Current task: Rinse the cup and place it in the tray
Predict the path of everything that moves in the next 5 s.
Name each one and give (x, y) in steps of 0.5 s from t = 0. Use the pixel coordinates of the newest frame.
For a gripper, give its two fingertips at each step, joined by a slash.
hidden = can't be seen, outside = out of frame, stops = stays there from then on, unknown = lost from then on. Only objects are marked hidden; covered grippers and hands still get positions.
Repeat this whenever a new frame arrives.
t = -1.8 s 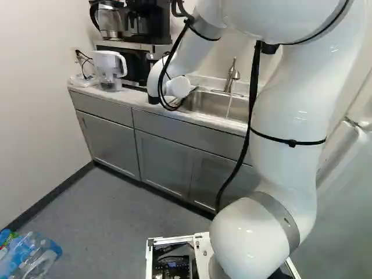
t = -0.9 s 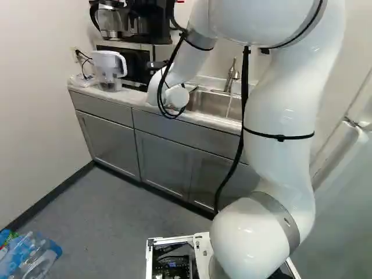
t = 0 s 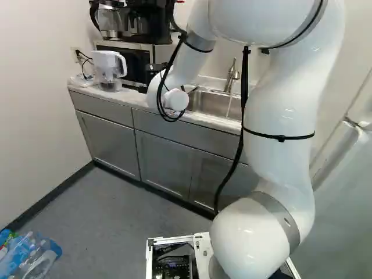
robot gripper: (142, 88)/(164, 92) (148, 88)/(164, 91) (153, 86)/(166, 88) (162, 80)/(175, 83) (171, 76)/(184, 79) (179, 75)/(192, 77) (187, 74)/(200, 77) (194, 81)/(207, 83) (201, 85)/(214, 87) (207, 89)/(220, 91) (214, 93)/(227, 95)

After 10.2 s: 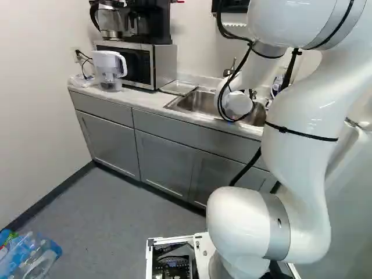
robot gripper: (221, 93)/(234, 95) (221, 93)/(234, 95) (221, 93)/(234, 95) (220, 93)/(233, 95) (216, 93)/(229, 95) (210, 91)/(222, 93) (205, 86)/(218, 89) (200, 81)/(213, 84) (196, 77)/(208, 79) (193, 73)/(206, 76) (194, 71)/(205, 77)

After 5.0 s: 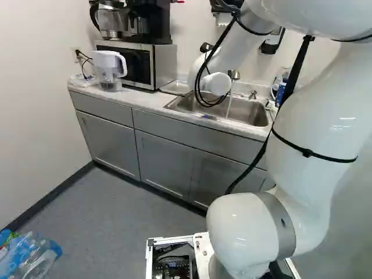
robot gripper: (194, 71)/(205, 77) (195, 70)/(203, 79) (198, 69)/(201, 80) (199, 68)/(199, 81) stops

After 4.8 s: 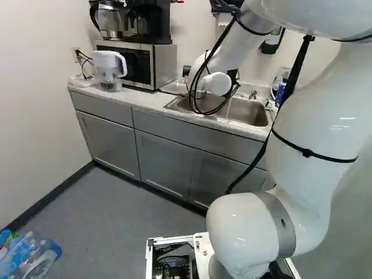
robot gripper: (203, 69)/(196, 80) (201, 69)/(198, 80) (200, 68)/(199, 80) (198, 69)/(201, 80) (195, 70)/(203, 79) (194, 71)/(205, 78) (193, 73)/(206, 76) (190, 73)/(203, 75) (187, 72)/(199, 75) (183, 71)/(195, 73) (178, 71)/(191, 73)

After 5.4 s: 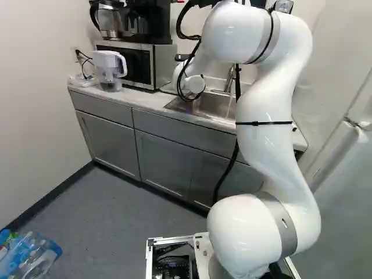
robot gripper: (176, 74)/(188, 77) (175, 78)/(187, 80) (174, 78)/(188, 80) (172, 78)/(189, 80) (171, 76)/(191, 79) (171, 72)/(191, 75) (172, 69)/(192, 71) (175, 65)/(195, 68) (181, 61)/(201, 64) (189, 57)/(208, 60) (196, 53)/(216, 56)

